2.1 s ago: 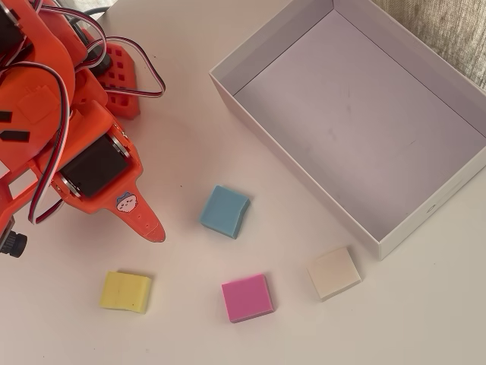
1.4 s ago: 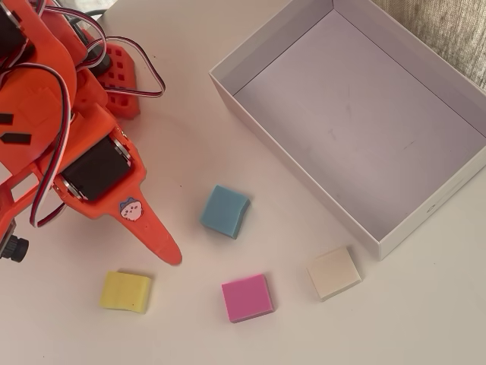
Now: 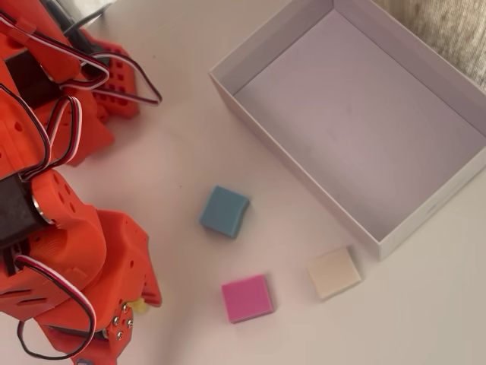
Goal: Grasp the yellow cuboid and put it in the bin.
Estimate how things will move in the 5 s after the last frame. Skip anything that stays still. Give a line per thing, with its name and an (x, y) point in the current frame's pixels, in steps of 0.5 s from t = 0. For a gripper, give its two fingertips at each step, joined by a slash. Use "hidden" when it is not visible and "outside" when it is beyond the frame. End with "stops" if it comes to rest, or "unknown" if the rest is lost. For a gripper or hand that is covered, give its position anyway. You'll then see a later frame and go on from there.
yellow cuboid: (126, 292) (118, 296) (110, 300) (104, 302) (106, 299) (107, 297) (107, 297) (107, 299) (99, 299) (314, 123) (346, 101)
orange robot gripper: (97, 363)/(157, 305) (118, 363)/(162, 288) (139, 361)/(167, 272) (151, 356)/(167, 259) (130, 343)/(149, 259) (110, 333)/(132, 261) (102, 332)/(121, 269) (105, 321)/(118, 282) (96, 321)/(111, 283) (337, 119)/(305, 120) (372, 91)/(336, 107)

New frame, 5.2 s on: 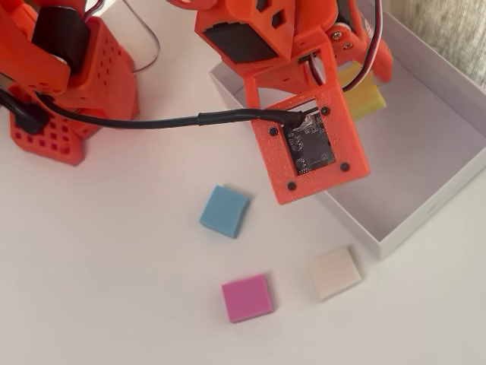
yellow cuboid: (359, 92) (319, 79) stops
orange robot gripper: (386, 79)/(348, 102) (427, 0)/(448, 84) (210, 91)/(240, 206) (213, 140)/(230, 210) (216, 188)/(221, 213) (218, 217)/(215, 215) stops

